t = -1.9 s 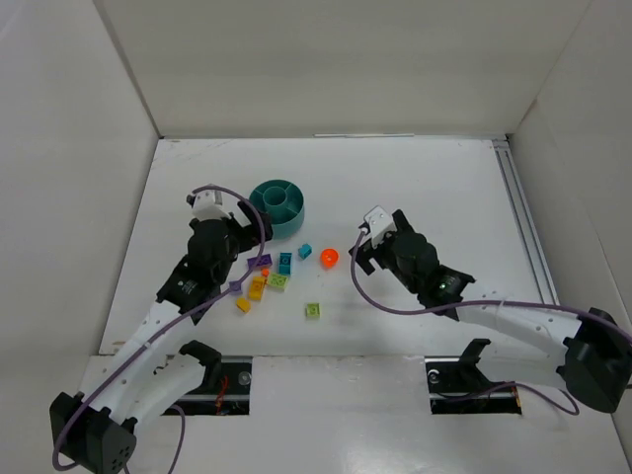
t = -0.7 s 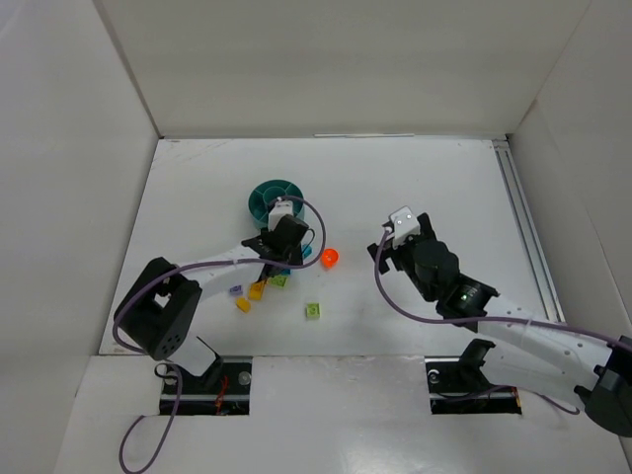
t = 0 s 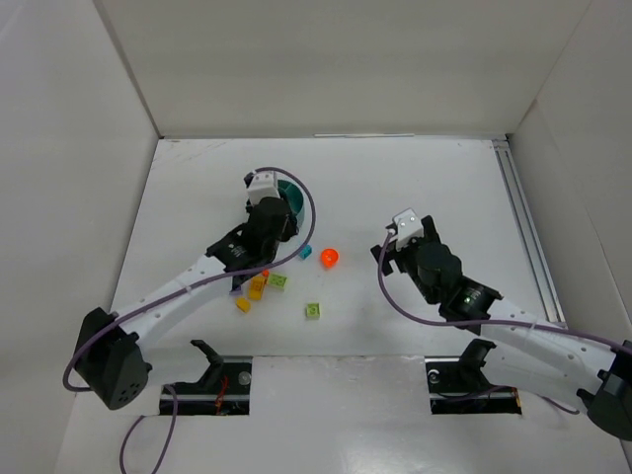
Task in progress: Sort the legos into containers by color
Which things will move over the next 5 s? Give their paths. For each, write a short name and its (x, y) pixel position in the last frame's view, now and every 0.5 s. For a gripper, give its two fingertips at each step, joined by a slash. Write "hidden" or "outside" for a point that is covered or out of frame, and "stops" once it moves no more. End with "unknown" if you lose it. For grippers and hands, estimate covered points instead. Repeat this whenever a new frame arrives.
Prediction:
robot's left gripper: (280, 216)/(290, 215) (266, 175)/(276, 173) (265, 174)/(274, 172) (265, 180)/(274, 177) (265, 181)/(275, 178) (248, 186)/(282, 175) (242, 194)/(277, 181) (237, 230)/(270, 217) (231, 239)/(261, 224) (231, 243)/(261, 228) (229, 244)/(259, 228)
robot's right gripper: (379, 244)/(411, 226) (385, 244)/(418, 227) (385, 243)/(418, 226) (384, 242)/(417, 224) (385, 240)/(418, 223) (370, 244)/(399, 222) (315, 257)/(330, 228) (299, 261)/(314, 237) (298, 255)/(310, 242) (298, 247)/(305, 238) (267, 203)/(273, 193)

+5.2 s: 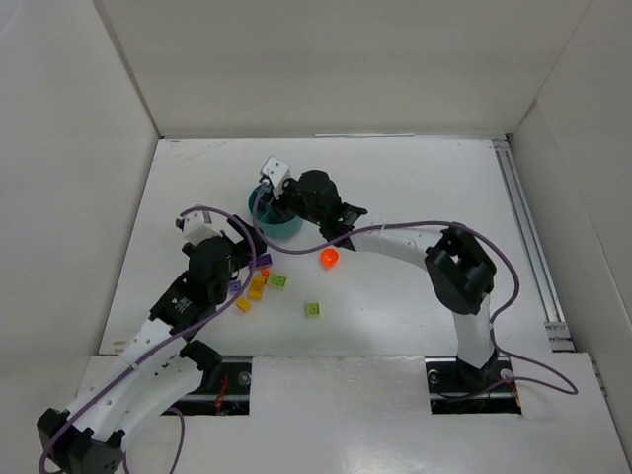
small light purple brick: (235, 287) (235, 287) (235, 287) (235, 287) (235, 287) (235, 287) (235, 287) hidden hidden (259, 208) hidden
robot's left gripper: (229, 245)/(259, 229) (227, 250)/(257, 232) (228, 253)/(258, 235) (228, 266)/(257, 245) (217, 287)/(239, 262) (225, 292)/(245, 272) (231, 291)/(241, 280) (231, 284)/(240, 275) (234, 213)/(245, 204) (247, 201)/(261, 191) (242, 212)/(266, 198)
robot's right gripper: (261, 200)/(268, 190) (266, 203)/(272, 193) (266, 197)/(274, 185) (264, 203)/(280, 180) (288, 202)/(305, 177) (305, 219)/(322, 195) (311, 219)/(329, 196) (319, 220)/(338, 197) (355, 221)/(379, 201) (370, 216)/(396, 198) (374, 221)/(399, 203)

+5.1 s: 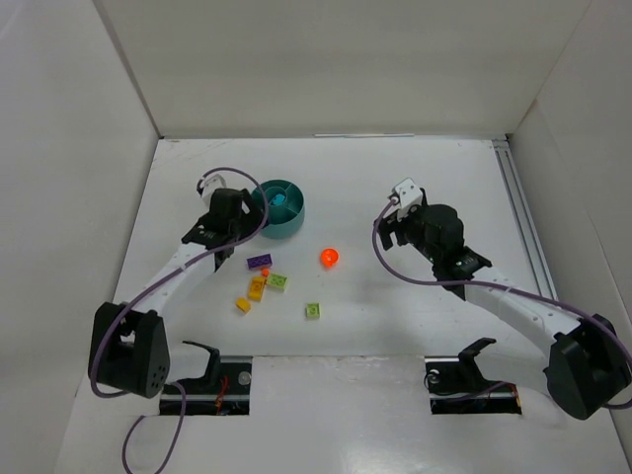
long dark purple brick: (260, 262) (260, 262) hidden hidden hidden hidden hidden hidden hidden (289, 213) (262, 203)
robot's left gripper: (239, 233)/(263, 218) (252, 257)/(274, 245) (264, 260)/(287, 252) (276, 256)/(295, 250) (289, 239)/(309, 234) (304, 221)/(322, 220) (306, 221)/(323, 222) (309, 223)/(325, 224) (298, 220)/(325, 223) (228, 238)/(255, 213) (206, 252)/(228, 222)
robot's right gripper: (374, 223)/(399, 205) (372, 225)/(396, 206) (372, 225)/(396, 207) (372, 226)/(396, 207) (360, 239)/(378, 213) (318, 258)/(323, 223) (314, 245)/(321, 211) (309, 242)/(311, 222) (303, 234)/(304, 219) (286, 207)/(289, 194) (260, 201)/(262, 188)

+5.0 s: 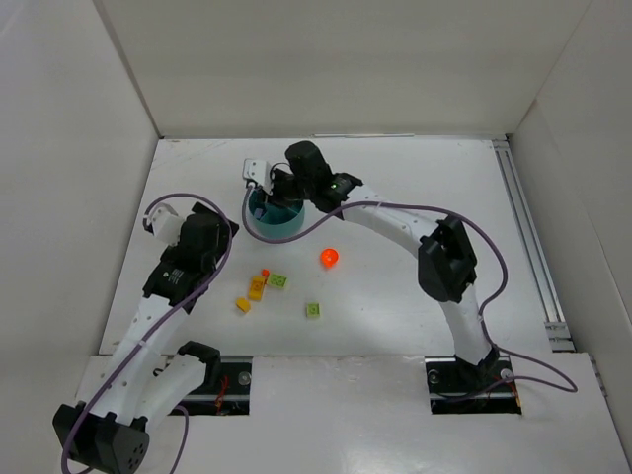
robot's left gripper: (206, 251)/(228, 221) (208, 259)/(229, 229) (210, 258)/(232, 229) (211, 258)/(232, 229) (220, 256)/(244, 231) (246, 267)/(275, 249) (240, 284)/(269, 267) (251, 288)/(277, 275) (260, 295)/(282, 287) (258, 293)/(274, 284) (256, 293)/(275, 282)
robot's right gripper: (261, 200)/(263, 188) (259, 202)/(260, 190) (256, 198)/(257, 187) (256, 204)/(257, 187) (263, 206)/(267, 171) (330, 215)/(350, 183) (342, 242)/(361, 212) (337, 246)/(354, 216) stops

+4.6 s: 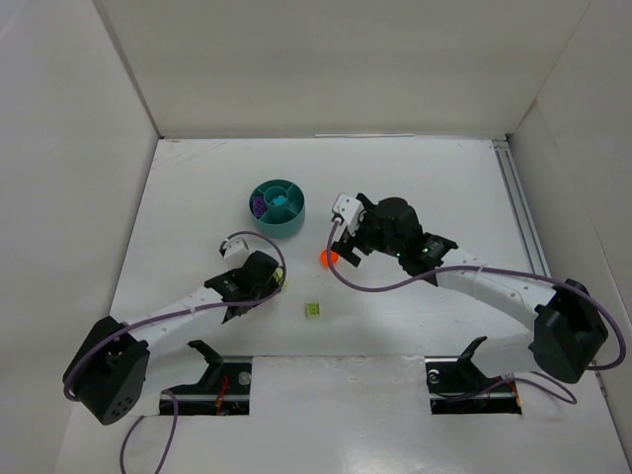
robot's left gripper: (258, 293)/(272, 285) (254, 293)/(271, 282) (256, 290)/(275, 278) (255, 295)/(270, 285) (259, 290)/(268, 285) (260, 237)/(268, 231) (272, 211)/(279, 203) (274, 213)/(281, 205) (275, 211)/(282, 203) stops
robot's right gripper: (335, 246)/(350, 215) (334, 247)/(349, 217) (331, 251)/(345, 220) (332, 251)/(345, 220) (331, 251)/(345, 220) (340, 240)/(357, 211) (365, 231)/(387, 205) (369, 233)/(391, 207) (374, 230)/(397, 205) stops

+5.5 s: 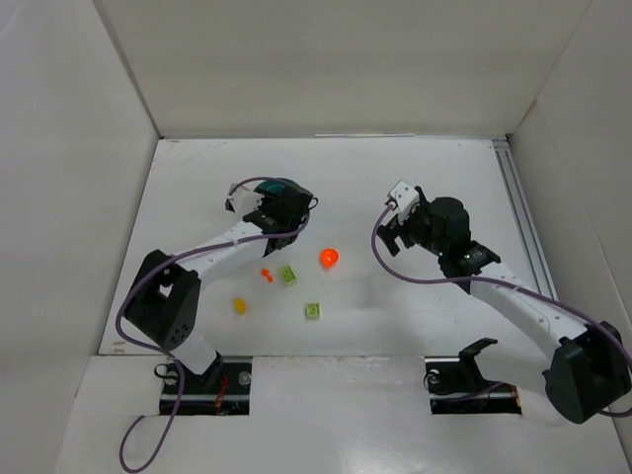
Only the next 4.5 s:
robot's left gripper: (278, 210)/(282, 201) (277, 214)/(284, 197) (272, 220)/(282, 194) (260, 218)/(277, 188) (234, 292)/(252, 269) (234, 313)/(252, 294) (235, 306)/(248, 292) (238, 306)/(243, 302) (256, 257)/(261, 252) (266, 211)/(271, 206)
robot's right gripper: (377, 231)/(399, 207) (376, 232)/(398, 207) (373, 235)/(394, 210) (369, 239)/(389, 212) (358, 251)/(376, 224) (356, 255)/(373, 229) (357, 255)/(374, 228) (361, 251)/(379, 225) (363, 250)/(381, 224) (370, 244)/(389, 219)

